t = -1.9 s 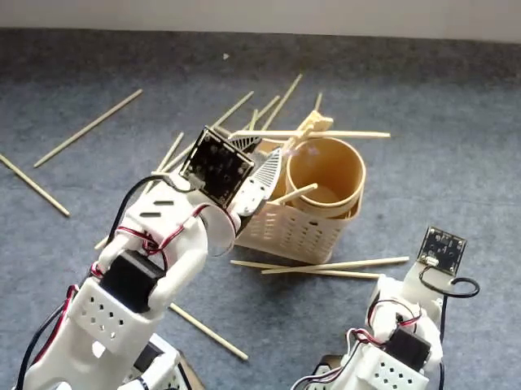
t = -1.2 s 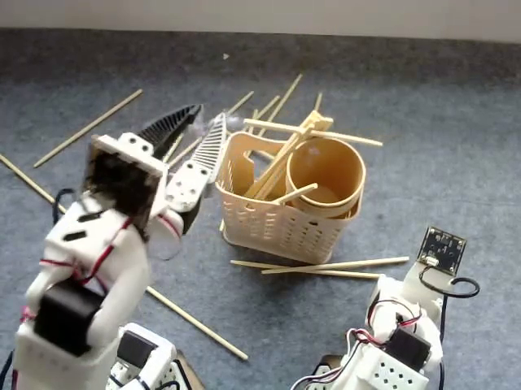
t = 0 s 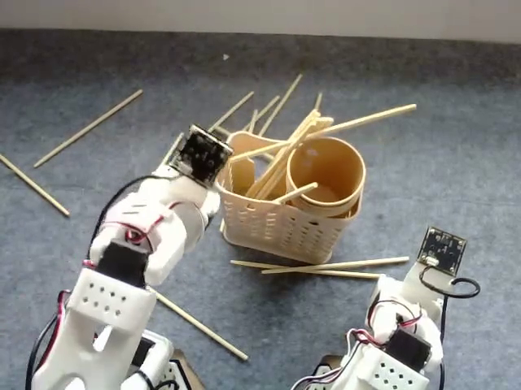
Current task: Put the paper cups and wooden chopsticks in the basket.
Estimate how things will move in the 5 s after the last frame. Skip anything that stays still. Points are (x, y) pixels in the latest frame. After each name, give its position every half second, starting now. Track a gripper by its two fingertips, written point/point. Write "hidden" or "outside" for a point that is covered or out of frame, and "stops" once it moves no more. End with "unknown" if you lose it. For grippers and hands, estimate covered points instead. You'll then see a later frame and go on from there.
wooden chopstick: (317, 134) (285, 153) (275, 157) stops
wooden chopstick: (147, 189) hidden (147, 189) (147, 189) (147, 189) (148, 187) (153, 175) (179, 140) (210, 98) (234, 84) (246, 113)
wooden chopstick: hidden hidden (149, 202) (149, 202) (149, 202) (149, 199) (150, 184) (177, 146) (211, 102) (237, 88) (248, 117)
wooden chopstick: (204, 134) (204, 134) (204, 134) (204, 134) (204, 134) (207, 135) (227, 142) hidden hidden hidden hidden
wooden chopstick: (215, 180) (215, 180) (215, 180) (215, 180) (215, 180) (217, 177) (226, 161) (226, 148) (223, 135) (221, 127) hidden
wooden chopstick: (271, 119) (271, 119) (271, 119) (271, 119) (271, 119) (272, 119) (276, 118) (274, 115) (269, 112) (267, 110) hidden
wooden chopstick: (269, 157) (269, 157) (269, 157) (269, 157) (269, 157) (270, 156) (280, 153) (300, 136) (324, 116) (338, 104) (338, 104)
left gripper: (210, 151)/(227, 161) (192, 124)/(204, 128) (88, 137)/(106, 138) (79, 190)/(116, 192) (137, 170)/(179, 188) (154, 167)/(182, 187) (173, 163)/(181, 173) (198, 110)/(206, 117) (224, 45)/(237, 52) (252, 14)/(269, 21) (282, 33)/(304, 43)

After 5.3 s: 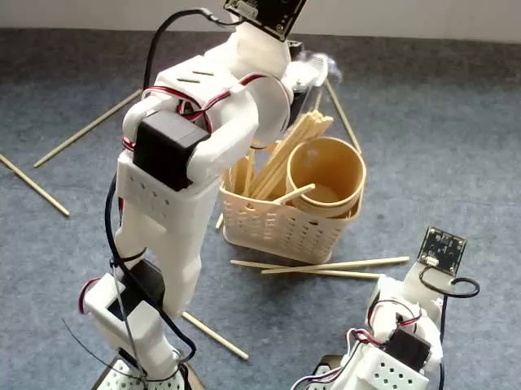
wooden chopstick: (254, 130) (250, 136) (245, 143) stops
wooden chopstick: (255, 135) (253, 142) (252, 148) stops
wooden chopstick: (26, 179) (26, 179) (26, 179) (27, 176) (27, 174) (27, 174) (27, 174) (57, 154) (121, 110) (186, 67) (245, 51)
left gripper: (300, 44)/(325, 56) (172, 109)/(193, 110) (44, 174)/(61, 164) (25, 183)/(35, 177) (24, 177)/(34, 169) (20, 175)/(42, 162) (33, 192)/(58, 178) (66, 168)/(82, 161) (125, 121)/(139, 120) (183, 74)/(197, 79) (230, 71)/(241, 79)

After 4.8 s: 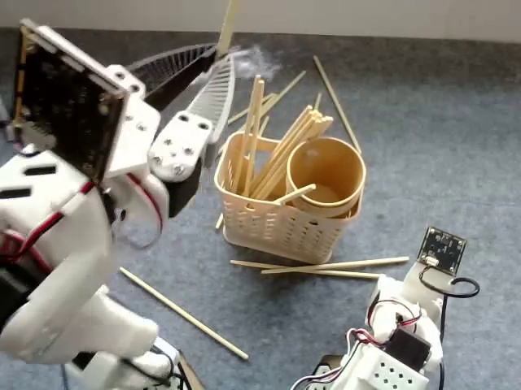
wooden chopstick: hidden (166, 158) (166, 158) hidden (166, 158) (166, 158) (166, 158) (161, 155) (158, 154) stops
wooden chopstick: (221, 127) (221, 127) (221, 127) (221, 127) (221, 127) (221, 127) (221, 127) (196, 116) (208, 84) (230, 49) (323, 80)
wooden chopstick: (225, 41) (276, 67) (287, 91) (275, 150) stops
left gripper: (218, 46)/(231, 54) (247, 110)/(256, 115) (249, 136)/(259, 142) (190, 95)/(215, 98) (96, 150)/(121, 149) (148, 132)/(173, 143) (166, 138)/(194, 152) (172, 133)/(184, 140) (193, 105)/(204, 112) (218, 71)/(232, 80) (269, 132)/(280, 140)

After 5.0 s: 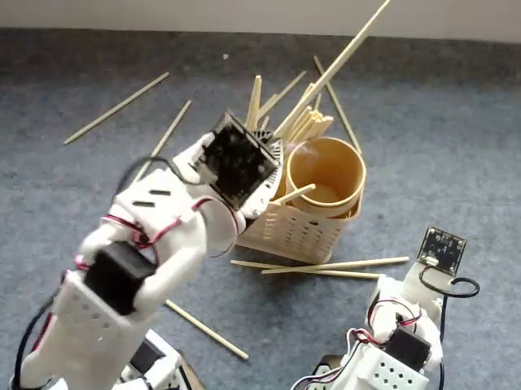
beige plastic basket: (287, 200) (287, 200) (287, 200) (287, 200) (287, 200) (287, 200) (287, 200) (289, 194) (296, 173) (304, 146) (304, 146)
stack of brown paper cups: (324, 184) (324, 184) (324, 184) (324, 184) (324, 184) (324, 184) (324, 184) (326, 174) (335, 139) (347, 94) (347, 93)
wooden chopstick: (274, 158) (274, 158) (274, 158) (274, 158) (274, 158) (274, 158) (274, 158) (276, 154) (280, 132) (282, 104) (282, 104)
wooden chopstick: (244, 144) (244, 144) (244, 144) (244, 144) (244, 144) (244, 144) (244, 144) (247, 139) (258, 119) (273, 93) (273, 93)
wooden chopstick: (252, 149) (252, 149) (252, 149) (252, 149) (252, 149) (252, 149) (252, 149) (254, 143) (271, 118) (293, 85) (293, 85)
wooden chopstick: (323, 80) (293, 106) (273, 142) (273, 142) (273, 142) (273, 142) (273, 142) (276, 137) (291, 115) (311, 86) (311, 86)
wooden chopstick: (275, 150) (275, 150) (275, 150) (275, 150) (275, 150) (275, 150) (275, 150) (278, 145) (287, 125) (298, 101) (298, 101)
wooden chopstick: (184, 314) (184, 314) (184, 314) (184, 314) (184, 310) (184, 307) (184, 304) (182, 236) (173, 158) (169, 109) (180, 138)
wooden chopstick: (274, 203) (274, 203) (274, 203) (274, 203) (274, 203) (274, 203) (274, 203) (276, 193) (277, 188) hidden hidden
bundle of wooden chopsticks: (282, 163) (282, 163) (282, 163) (282, 163) (282, 163) (282, 163) (282, 163) (284, 156) (291, 135) (300, 109) (300, 109)
left gripper: (269, 132)/(280, 140) (256, 136)/(272, 147) (217, 117)/(240, 124) (143, 197)/(163, 205) (151, 228)/(164, 236) (159, 259)/(165, 268) (167, 291)/(166, 300) (177, 227)/(177, 237) (169, 157)/(176, 165) (159, 113)/(171, 119) (169, 138)/(184, 143)

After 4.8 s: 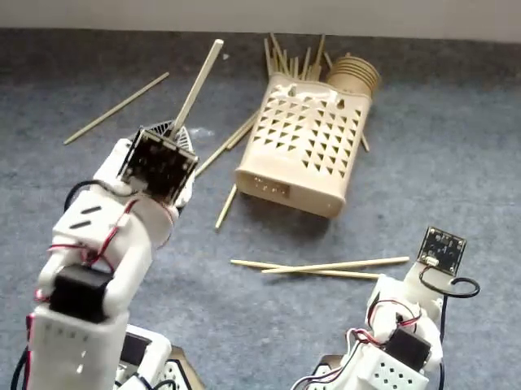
beige plastic basket: (304, 146) (304, 146) (304, 146) (304, 146) (304, 146) (304, 148) (296, 163) (295, 157) stops
stack of brown paper cups: (347, 93) (347, 93) (347, 93) (347, 93) (347, 93) (347, 91) (343, 125) (341, 120) stops
wooden chopstick: (273, 93) (273, 93) (273, 93) (273, 93) (273, 93) (269, 93) (262, 91) (258, 89) stops
wooden chopstick: (293, 85) (293, 85) (293, 85) (293, 85) (293, 85) (291, 85) (212, 125) (130, 152) (130, 152) (130, 152) hidden
wooden chopstick: (298, 101) (298, 101) (298, 101) (298, 101) (298, 101) (295, 104) (293, 88) stops
wooden chopstick: (181, 119) (179, 167) hidden (172, 180) stops
wooden chopstick: hidden hidden hidden hidden hidden hidden (303, 114) (289, 119) stops
left gripper: (173, 120)/(184, 126) (161, 164)/(184, 168) (198, 152)/(223, 157) (240, 162)/(262, 170) (252, 178)/(272, 187) (248, 199)/(265, 209) (246, 228)/(259, 239) (240, 231)/(253, 242) (215, 193)/(234, 204) (189, 156)/(215, 167) (207, 53)/(232, 58)

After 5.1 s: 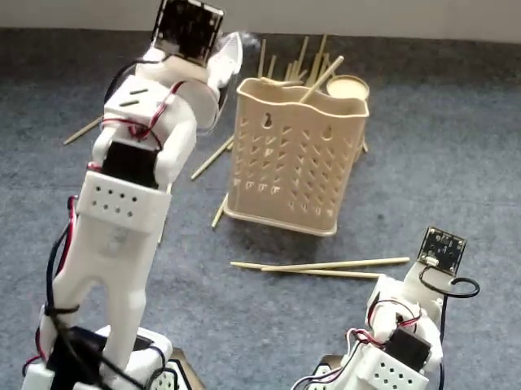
beige plastic basket: (295, 157) (295, 157) (292, 168) (289, 180) (286, 191) (286, 191) (286, 191) (286, 191) (286, 191) (265, 189) (234, 186)
wooden chopstick: (240, 171) (240, 171) (240, 171) (240, 171) (240, 171) (240, 171) (240, 171) (240, 171) (240, 171) (233, 168) (227, 165)
wooden chopstick: (289, 119) (289, 119) (283, 143) (277, 167) (270, 191) (270, 191) (270, 191) (270, 191) (270, 191) (250, 189) (218, 185)
left gripper: (213, 29)/(238, 33) (271, 73)/(296, 83) (236, 86)/(261, 94) (201, 99)/(226, 105) (165, 112)/(190, 116) (152, 151)/(175, 153) (152, 161)/(173, 163) (155, 161)/(176, 164) (159, 162)/(180, 164) (157, 161)/(178, 164) (145, 159)/(166, 162)
right gripper: (392, 297)/(404, 302) (392, 297)/(404, 302) (392, 297)/(404, 302) (392, 297)/(404, 302) (392, 297)/(404, 302) (388, 290)/(400, 294) (372, 257)/(385, 259) (373, 236)/(384, 238) (369, 223)/(381, 224) (342, 221)/(353, 220) (321, 215)/(332, 212)

